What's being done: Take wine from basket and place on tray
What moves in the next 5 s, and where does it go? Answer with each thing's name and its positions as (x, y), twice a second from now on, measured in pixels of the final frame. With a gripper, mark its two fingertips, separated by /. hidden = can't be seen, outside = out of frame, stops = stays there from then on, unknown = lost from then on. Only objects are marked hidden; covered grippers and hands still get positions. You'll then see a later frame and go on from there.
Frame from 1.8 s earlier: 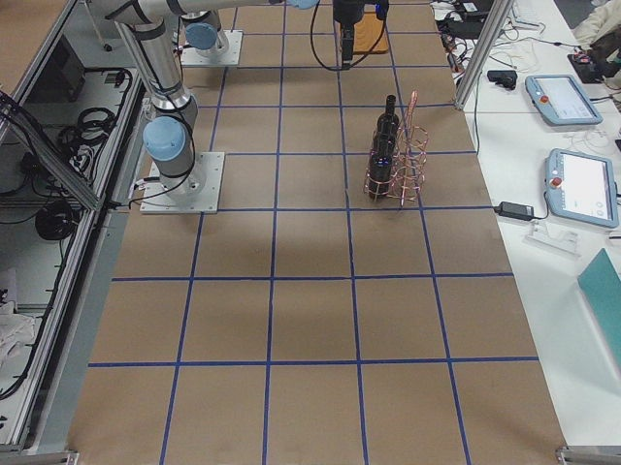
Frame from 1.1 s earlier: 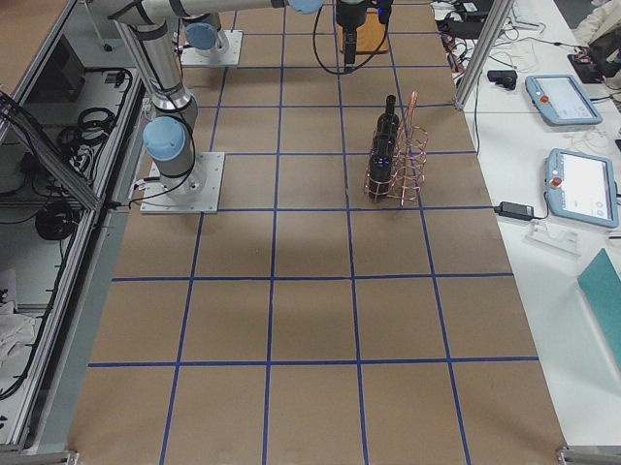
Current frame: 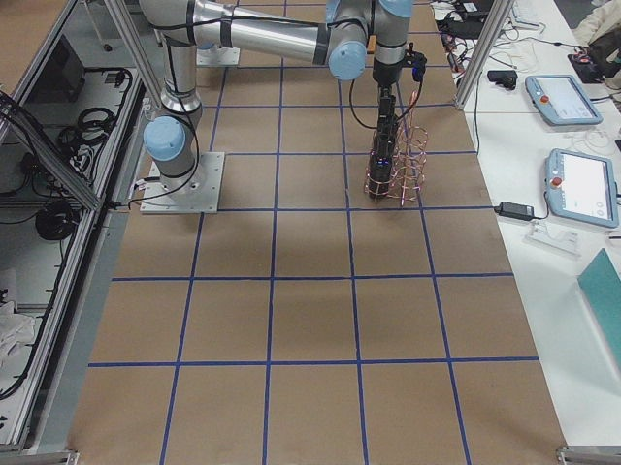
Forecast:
dark wine bottle: (384, 151) (384, 151) (384, 151) (384, 151) (384, 151) (380, 140) (370, 116) (360, 91) (349, 67) (344, 64) (342, 69)
robot's right gripper: (382, 103)/(382, 121) (386, 111)/(386, 128) (387, 121)/(387, 137) (387, 122)/(386, 136) (387, 123)/(386, 135) (387, 124)/(387, 131) (387, 98)/(387, 106) (360, 56)/(360, 63) (347, 32)/(346, 38) (341, 38)/(340, 44) (337, 44)/(337, 50)

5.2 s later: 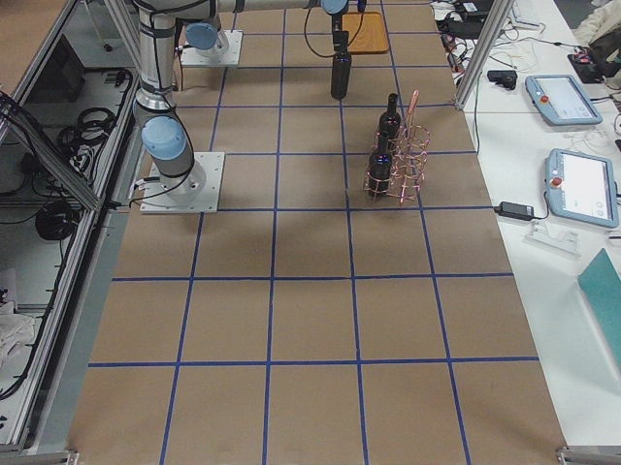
robot's left gripper: outside outside outside outside outside outside outside outside outside outside outside/(345, 5)
robot's right gripper: (339, 39)/(338, 50) (357, 38)/(358, 56) (354, 48)/(357, 65) (348, 54)/(351, 71) (342, 53)/(345, 71) (338, 53)/(340, 71) stops

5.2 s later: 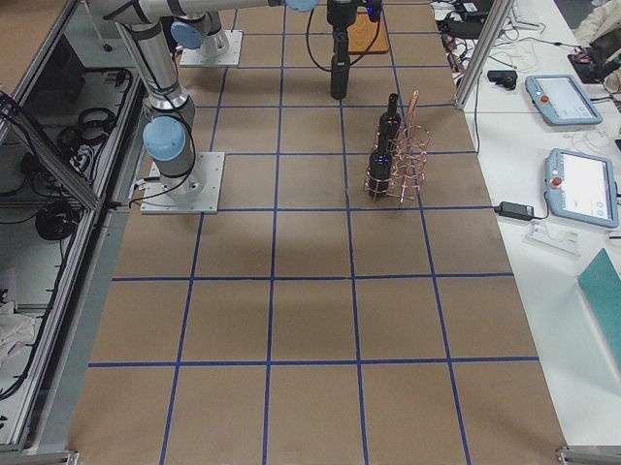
dark wine bottle: (340, 71) (340, 71) (340, 71) (344, 55) (349, 35) (354, 21) (357, 15) stops
robot's left gripper: (342, 11)/(347, 23) (344, 30)/(348, 43) (343, 37)/(346, 46) (345, 35)/(346, 40) (356, 7)/(357, 12) outside outside outside outside outside outside

